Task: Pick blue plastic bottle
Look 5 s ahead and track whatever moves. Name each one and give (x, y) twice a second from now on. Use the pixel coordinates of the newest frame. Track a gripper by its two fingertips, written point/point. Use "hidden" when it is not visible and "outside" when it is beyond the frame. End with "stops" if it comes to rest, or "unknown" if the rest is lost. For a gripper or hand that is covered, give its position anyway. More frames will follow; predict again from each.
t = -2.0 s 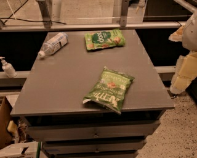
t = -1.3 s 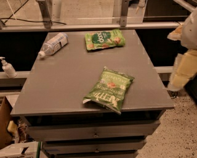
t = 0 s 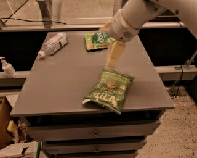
robot gripper: (107, 69)/(100, 30) (98, 69)/(92, 30) (90, 65)/(85, 27) (81, 59)/(80, 22) (72, 54)/(74, 16) (61, 53)/(64, 19) (54, 56)/(58, 25) (50, 57)/(53, 28) (49, 57)/(51, 29) (48, 57)/(50, 31) (47, 56)/(49, 35)

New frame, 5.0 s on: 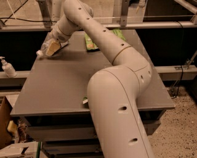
clear plastic bottle with blue label: (54, 45) (54, 45) (54, 45) (57, 47) (57, 50) (57, 51) stops
robot gripper: (47, 56)/(49, 35) (48, 55)/(50, 36) (48, 53)/(50, 38) (51, 43)/(51, 37) (52, 35)/(50, 33) (49, 36)/(48, 33) (48, 38)/(46, 36) (48, 52)/(53, 33) (52, 60)/(58, 34) (55, 62)/(62, 37) (57, 60)/(62, 38)

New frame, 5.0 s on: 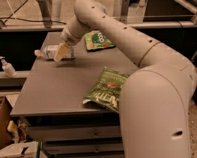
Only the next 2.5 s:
clear plastic bottle with blue label: (56, 52) (57, 52) (59, 52) (54, 48) (47, 42) (43, 37)
robot gripper: (57, 60)/(62, 38) (58, 56)/(60, 43) (59, 56)/(61, 45) (55, 54)/(58, 41) (48, 48)/(53, 33) (45, 44)/(50, 29)

